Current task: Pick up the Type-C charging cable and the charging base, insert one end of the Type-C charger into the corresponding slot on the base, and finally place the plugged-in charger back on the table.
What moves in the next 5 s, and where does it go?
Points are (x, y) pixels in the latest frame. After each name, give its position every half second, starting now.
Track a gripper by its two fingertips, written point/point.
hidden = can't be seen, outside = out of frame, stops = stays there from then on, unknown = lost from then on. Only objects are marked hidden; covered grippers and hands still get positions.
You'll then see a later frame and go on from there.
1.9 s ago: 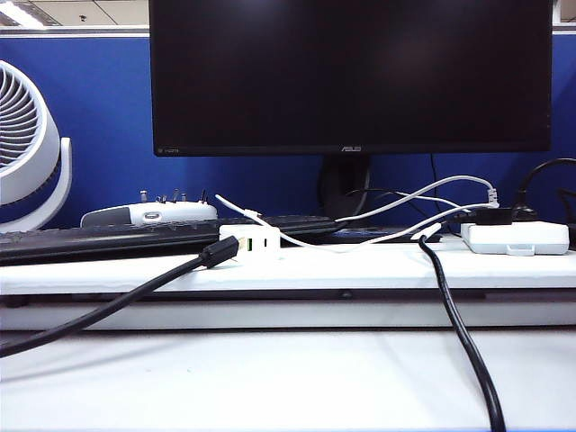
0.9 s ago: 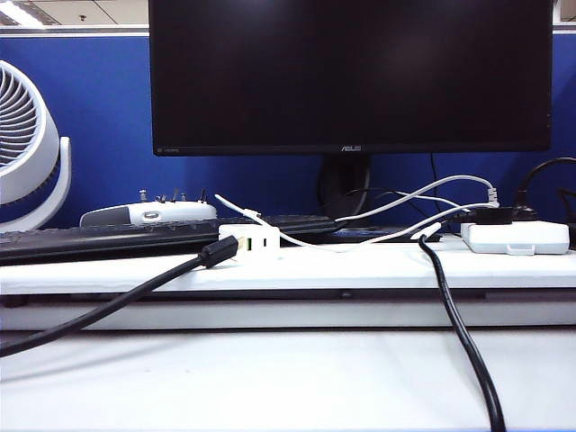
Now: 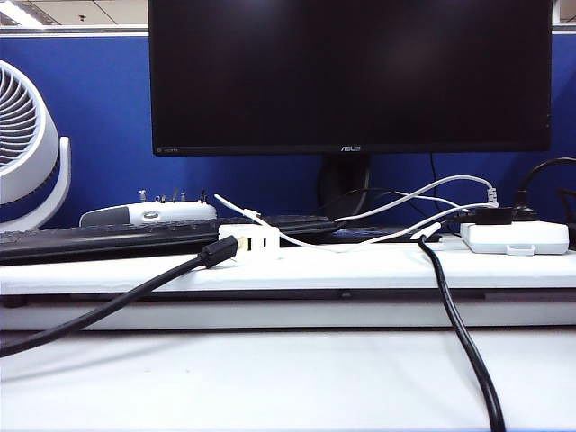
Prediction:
robot's left gripper: outside outside (113, 6)/(114, 5) (220, 79)/(222, 77) (222, 205)/(280, 152) (216, 219)/(280, 170) (232, 232)/(300, 189) (222, 236)/(294, 207) (211, 241)/(285, 215) (216, 258)/(291, 231) (198, 262)/(276, 242)

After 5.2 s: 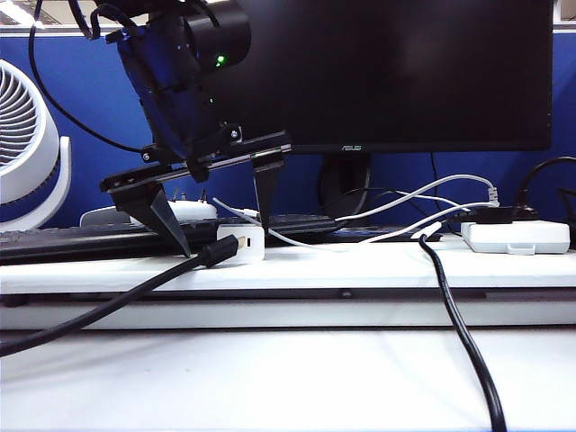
white charging base: (240, 243) (230, 244) (229, 244) (229, 244) (229, 244) (229, 244) (229, 244) (229, 244) (231, 243) (237, 241) (249, 237)
robot's left gripper: (196, 262)/(274, 244) (189, 255)/(266, 239) (198, 262)/(276, 241) (189, 223)/(263, 204) (198, 250)/(275, 231) (202, 252)/(278, 235) (201, 255)/(277, 240) (195, 256)/(271, 246) (203, 260)/(281, 248) (223, 259)/(271, 250) (240, 254)/(280, 244)

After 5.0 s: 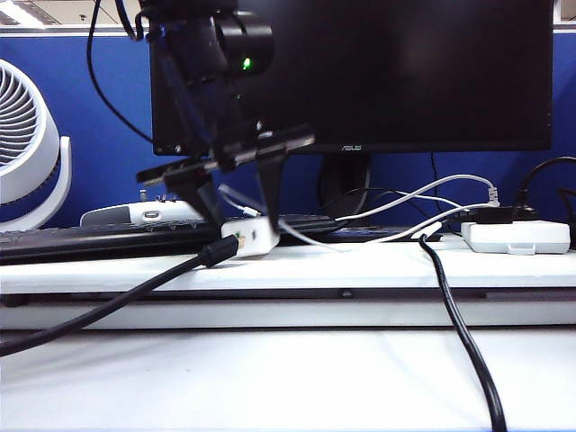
white charging base: (250, 237) (250, 154) (253, 105) (272, 51) hidden hidden hidden hidden hidden hidden hidden
white Type-C cable: (337, 234) (346, 207) (333, 236) (331, 242) stops
robot's left gripper: (242, 252)/(282, 241) (238, 174)/(277, 162) (237, 125)/(277, 106) (267, 59)/(303, 28) outside outside outside outside outside stops
robot's right gripper: outside outside outside outside outside outside outside (293, 25)/(294, 26) (253, 117)/(254, 117) (183, 175)/(219, 210) (195, 194)/(233, 218)

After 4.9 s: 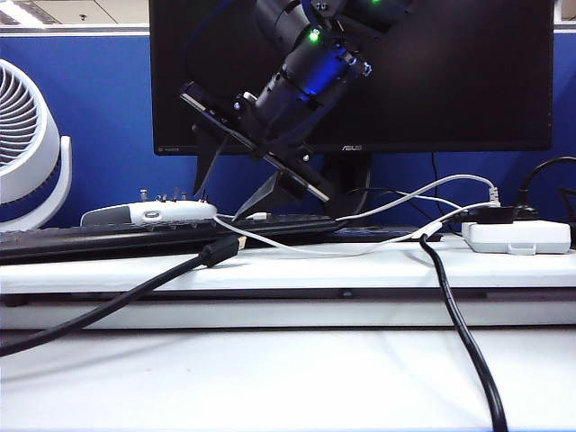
white Type-C cable: (331, 242) (340, 240) (430, 211) (409, 186) (381, 138) (388, 204) (345, 161) (360, 123) (358, 162) (325, 202) (311, 208)
robot's right gripper: (195, 192)/(232, 218) (207, 241)/(224, 251) (390, 215)/(391, 215) (342, 188)/(368, 194) (345, 59)/(404, 86) (380, 250)/(438, 246) (231, 47)/(286, 96) (293, 38)/(333, 39) (373, 111)/(416, 128) (231, 155)/(299, 229) outside/(176, 70)

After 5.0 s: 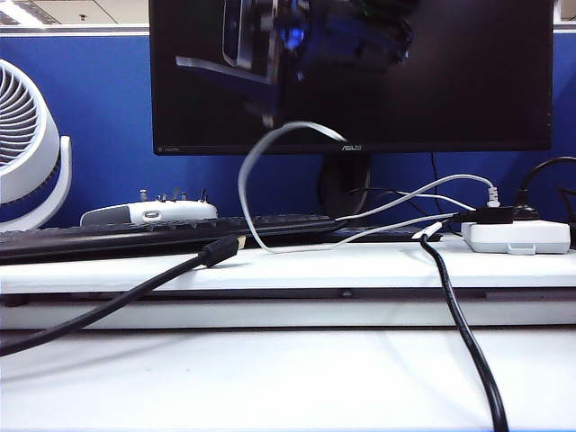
white Type-C cable: (311, 208) (341, 264) (342, 264) (344, 265) (348, 266) (352, 267) (355, 267) (360, 266) (363, 267) (363, 271) (363, 275)
black cable with white tie: (464, 328) (464, 328) (464, 328) (464, 328) (464, 328) (464, 328) (467, 328) (472, 328) (479, 328) (490, 327) (501, 326)
robot's right gripper: outside/(176, 63) (303, 145)/(343, 182) (381, 291)/(381, 282) (388, 352)/(386, 340) (393, 350)/(392, 343) (402, 352)/(401, 347) (413, 353)/(410, 345) (426, 351)/(420, 341) (423, 322)/(418, 312) (437, 318)/(432, 311) (441, 317)/(436, 312)

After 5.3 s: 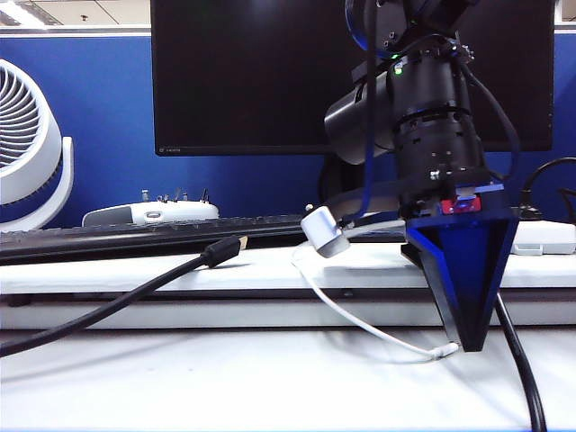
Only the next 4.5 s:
white Type-C cable: (364, 277) (364, 276) (359, 271) (354, 266) (354, 266) (354, 268) (358, 270) (362, 268) (368, 244) (420, 131)
black cable with white tie: (507, 325) (504, 325) (497, 325) (491, 325) stops
robot's right gripper: (461, 356)/(449, 345) (459, 361)/(448, 348) (435, 351)/(434, 350) (419, 318)/(419, 315) (414, 317)/(407, 308) (430, 337)/(410, 326) (439, 365)/(416, 354) (418, 357)/(416, 356) (394, 290)/(393, 290) outside

